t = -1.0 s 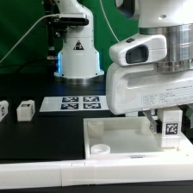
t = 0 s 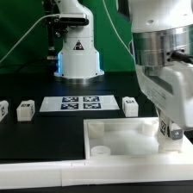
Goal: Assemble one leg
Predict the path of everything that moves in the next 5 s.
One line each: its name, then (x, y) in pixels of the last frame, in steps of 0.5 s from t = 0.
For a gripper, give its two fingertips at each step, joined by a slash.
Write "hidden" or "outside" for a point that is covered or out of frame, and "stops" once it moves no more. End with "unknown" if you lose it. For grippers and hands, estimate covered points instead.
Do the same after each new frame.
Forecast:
gripper: (168, 129)/(176, 135) (169, 128)/(179, 136) (156, 130)/outside (155, 131)/outside (162, 131)/(180, 132) (168, 129)/(178, 135) (172, 129)/(173, 136) (165, 126)/(184, 139) (155, 129)/(191, 135) (157, 130)/(189, 133) (167, 131)/(180, 136)

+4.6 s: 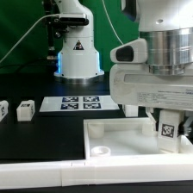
gripper: (162, 130)/(184, 133) (169, 131)/(180, 137) (175, 131)/(175, 138) (175, 124)/(179, 141) (168, 123)/(188, 138) (159, 127)/outside (154, 132)/outside (165, 132)/(181, 135) (171, 132)/(177, 139) (172, 132)/(175, 139) (175, 115)/(185, 128)

